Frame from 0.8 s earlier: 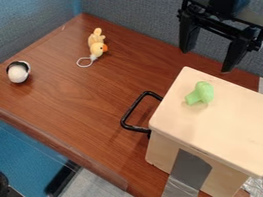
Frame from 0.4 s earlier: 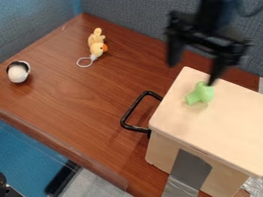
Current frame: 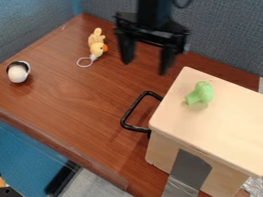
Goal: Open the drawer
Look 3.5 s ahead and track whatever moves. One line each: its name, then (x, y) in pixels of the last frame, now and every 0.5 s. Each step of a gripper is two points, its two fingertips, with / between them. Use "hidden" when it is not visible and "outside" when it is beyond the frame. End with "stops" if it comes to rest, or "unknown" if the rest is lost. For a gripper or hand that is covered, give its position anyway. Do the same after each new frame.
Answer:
wooden drawer with red front and black handle: (198, 131) (198, 131) (196, 130) (190, 128) (168, 119) (155, 113) (148, 110) (145, 109)
black robot gripper: (127, 64)/(162, 75) (121, 84)/(150, 95) (117, 100)/(139, 109) (115, 109)/(129, 114) (100, 105)/(108, 107) (90, 100)/(97, 103) (84, 94)/(91, 96) (75, 83)/(89, 87)

